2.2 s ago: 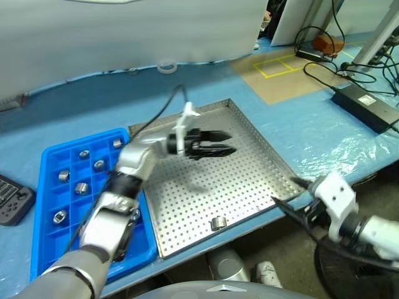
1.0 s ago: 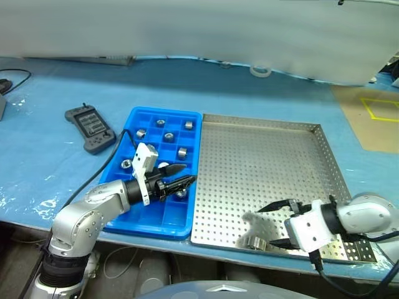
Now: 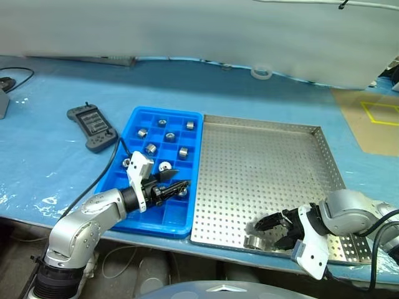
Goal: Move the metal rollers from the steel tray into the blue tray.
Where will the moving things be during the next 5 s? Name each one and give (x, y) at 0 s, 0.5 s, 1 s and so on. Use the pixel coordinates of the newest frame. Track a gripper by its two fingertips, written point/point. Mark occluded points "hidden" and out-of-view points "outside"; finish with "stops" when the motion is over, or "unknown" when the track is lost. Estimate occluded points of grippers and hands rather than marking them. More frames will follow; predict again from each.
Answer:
metal roller: (254, 243) (247, 234) (241, 211) (252, 215) (254, 214) (250, 209) (250, 209) (250, 209) (250, 209) (255, 209) (251, 204)
left gripper: (179, 171)/(191, 182) (179, 173)/(191, 183) (182, 172)/(195, 182) (186, 170)/(198, 180) (187, 169)/(198, 178) (186, 168)/(198, 178) (186, 168)/(199, 177) (186, 167)/(199, 176) (187, 166)/(199, 175) (186, 163)/(198, 172) (190, 157)/(203, 167)
right gripper: (254, 227)/(274, 245) (248, 227)/(264, 239) (243, 199)/(254, 213) (240, 171)/(245, 197) (238, 180)/(249, 207) (239, 196)/(258, 213) (247, 197)/(266, 209) (241, 193)/(259, 204) (239, 202)/(259, 210) (249, 204)/(259, 209) (246, 195)/(258, 204)

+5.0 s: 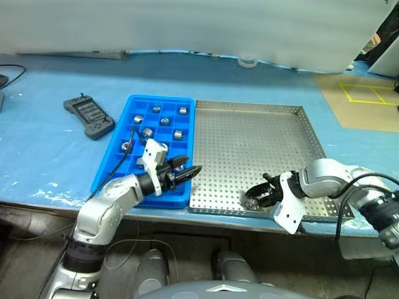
metal roller: (251, 204) (246, 157) (196, 145) (138, 153) (131, 156) (131, 165) (124, 176) hidden hidden (117, 183) (117, 183)
left gripper: (190, 157)/(203, 167) (191, 131)/(202, 142) (134, 127)/(145, 138) (64, 157)/(83, 160) (62, 151)/(82, 153) (95, 134)/(111, 138) (139, 117)/(151, 123) (179, 118)/(188, 125) (196, 100)/(207, 104) (203, 85)/(217, 87) (204, 87)/(217, 89)
right gripper: (246, 195)/(258, 204) (247, 150)/(246, 164) (197, 141)/(196, 156) (141, 148)/(138, 162) (134, 151)/(131, 165) (162, 137)/(152, 155) (201, 113)/(186, 131) (228, 109)/(209, 126) (250, 101)/(230, 112) (263, 87)/(248, 90) (266, 94)/(252, 97)

